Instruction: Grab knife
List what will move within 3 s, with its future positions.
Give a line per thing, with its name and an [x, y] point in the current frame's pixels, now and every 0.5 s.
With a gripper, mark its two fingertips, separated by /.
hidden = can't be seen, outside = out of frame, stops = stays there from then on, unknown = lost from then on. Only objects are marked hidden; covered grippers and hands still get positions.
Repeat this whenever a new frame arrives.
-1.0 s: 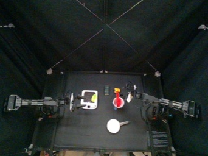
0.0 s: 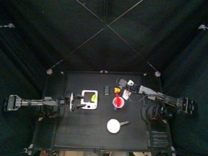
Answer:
robot's right gripper: [118, 93]/[120, 86] [114, 95]/[114, 87] [115, 97]/[115, 90] [116, 98]/[115, 91] [116, 96]/[116, 92] [116, 97]/[116, 93] [119, 95]/[119, 94]

